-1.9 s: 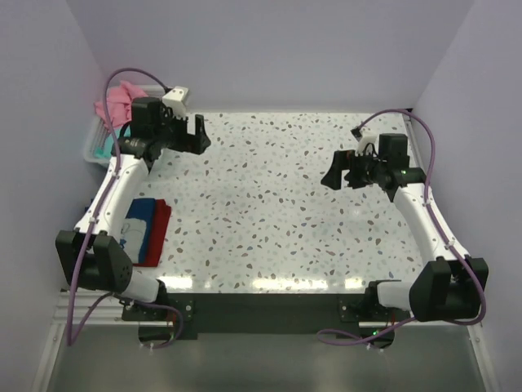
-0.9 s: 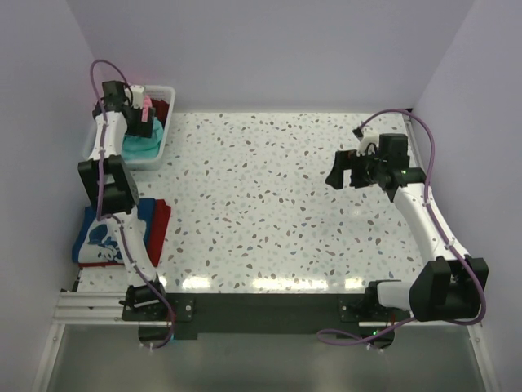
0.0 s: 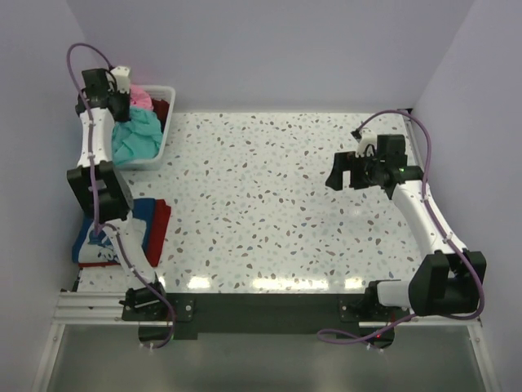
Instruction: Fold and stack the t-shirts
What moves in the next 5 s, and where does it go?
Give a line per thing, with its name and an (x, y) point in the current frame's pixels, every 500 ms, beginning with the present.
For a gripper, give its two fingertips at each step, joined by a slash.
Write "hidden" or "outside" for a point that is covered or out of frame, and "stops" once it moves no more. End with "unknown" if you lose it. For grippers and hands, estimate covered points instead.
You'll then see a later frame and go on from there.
teal t-shirt: (134, 136) (177, 102) (266, 126) (285, 189) stops
robot's left gripper: (128, 115)/(128, 115) (179, 46)/(179, 46) (177, 78)/(201, 85) (206, 165)/(220, 175) (218, 175)/(225, 178) (212, 171)/(220, 172) (219, 196)/(230, 197) (221, 196)/(232, 198) (222, 194)/(233, 197) (225, 193)/(235, 196) (230, 195)/(230, 196)
robot's right gripper: (326, 183)/(350, 180) (329, 178)/(354, 177) (331, 179)/(356, 174) (332, 200)/(352, 189) (282, 215)/(289, 204) (237, 205)/(242, 195) (292, 179)/(303, 169) (346, 181)/(358, 177) (349, 182)/(358, 180) (351, 185)/(356, 184) (352, 185)/(352, 184)

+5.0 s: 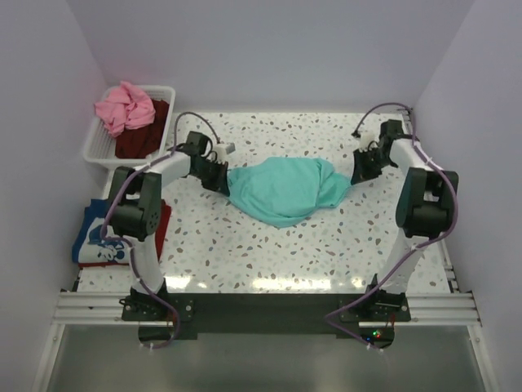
teal t-shirt: (285, 189) (294, 136) (298, 129) (305, 152) (300, 102) (304, 103) (291, 157) (285, 173) (284, 178) (285, 186) (285, 187)
robot's left gripper: (229, 194)/(229, 194) (205, 110)/(205, 110) (170, 88)/(170, 88) (187, 89)/(187, 89) (195, 24)/(195, 24) (190, 114)/(190, 114) (201, 204)/(201, 204) (194, 217)/(194, 217) (188, 224)/(191, 228) (191, 223)/(194, 234) (203, 234)/(203, 246)
robot's right gripper: (353, 182)/(353, 182) (396, 106)/(396, 106) (456, 68)/(456, 68) (449, 64)/(449, 64) (450, 18)/(450, 19) (416, 117)/(416, 117) (383, 205)/(383, 205) (383, 219)/(383, 219) (370, 224)/(370, 224) (368, 247)/(376, 230) (366, 260)/(369, 245)

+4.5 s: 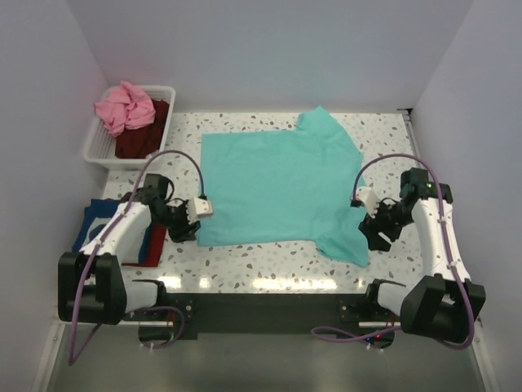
teal t-shirt: (285, 187) (285, 187) (285, 187) (285, 187) (285, 187) (285, 188) (284, 179) (284, 175) (285, 173) stops
robot's left gripper: (194, 228)/(196, 239) (204, 233)/(204, 245) (207, 232)/(206, 243) (206, 231)/(205, 243) (205, 241)/(204, 247) (201, 242)/(201, 242) (201, 218)/(201, 218) (204, 196)/(204, 196) (204, 193)/(204, 193) (205, 191)/(205, 191) (206, 186)/(206, 186)
robot's right gripper: (369, 248)/(376, 231) (365, 258)/(368, 244) (361, 255)/(361, 246) (361, 251)/(361, 251) (361, 251)/(361, 251) (366, 243)/(366, 242) (366, 213)/(366, 212) (359, 190)/(359, 190) (357, 184)/(357, 184) (355, 180)/(355, 180) (356, 176)/(356, 176)

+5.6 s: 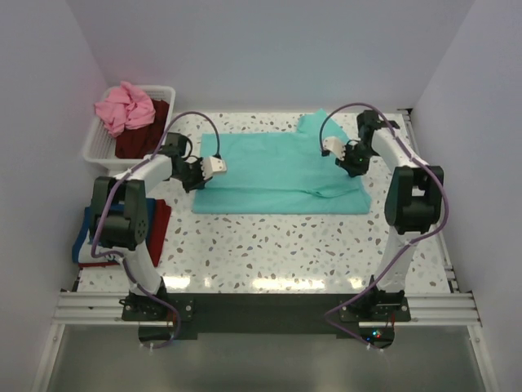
teal t-shirt: (283, 170) (283, 170) (283, 170) (284, 173) (284, 179) stops
robot's left gripper: (204, 186)/(204, 188) (186, 183)/(196, 194) (191, 197)/(202, 203) (198, 205)/(198, 205) (191, 204)/(197, 207) (260, 176)/(261, 189) (322, 201)/(316, 212) (328, 204)/(324, 210) (324, 186)/(324, 186) (313, 177)/(314, 184) (309, 174)/(311, 181)
robot's right gripper: (351, 176)/(352, 174) (369, 183)/(375, 177) (358, 205)/(365, 202) (362, 210)/(363, 210) (365, 215)/(372, 212) (357, 203)/(364, 202) (357, 212)/(359, 212) (360, 217)/(361, 216) (361, 218)/(363, 218) (362, 218)/(363, 218) (359, 206)/(360, 206)

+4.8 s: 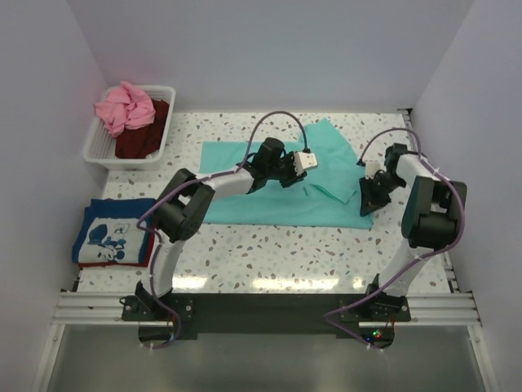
teal t-shirt: (284, 180) (284, 180) (284, 180) (285, 179) (285, 179) (285, 180) (285, 191) stops
robot's left gripper: (302, 171)/(304, 179) (313, 198)/(313, 202) (305, 210)/(305, 212) (303, 210)/(304, 214) (256, 176)/(261, 183) (220, 201)/(226, 207) (218, 209)/(223, 216) (208, 134)/(219, 144) (203, 135)/(215, 144) (204, 143)/(215, 151) (205, 145)/(213, 152)
robot's right gripper: (361, 214)/(362, 214) (347, 207)/(350, 206) (342, 200)/(345, 199) (338, 179)/(342, 179) (351, 158)/(360, 155) (353, 208)/(360, 205) (354, 224)/(362, 219) (351, 160)/(363, 158) (339, 144)/(348, 142) (339, 144)/(343, 144) (339, 145)/(339, 145)

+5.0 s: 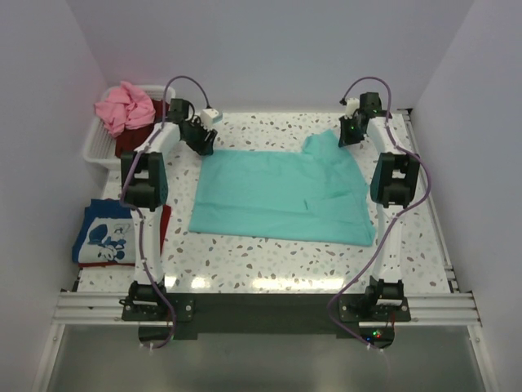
teal t-shirt: (285, 194) (285, 194) (284, 193) (283, 193) (282, 198) (281, 205) stops
robot's left gripper: (205, 146)/(213, 153) (211, 149)/(212, 151) (210, 150)/(210, 150) (207, 146)/(207, 146) (201, 153)/(201, 153) (200, 171)/(200, 171) (203, 184)/(203, 184) (203, 177)/(203, 177) (201, 179)/(201, 179) stops
robot's right gripper: (339, 145)/(339, 145) (339, 145)/(339, 145) (341, 140)/(341, 140) (353, 141)/(353, 141) (357, 153)/(357, 153) (354, 181)/(354, 181) (352, 199)/(352, 199) (355, 184)/(355, 184) (356, 192)/(357, 192) (356, 197)/(356, 197) (356, 198)/(356, 198)

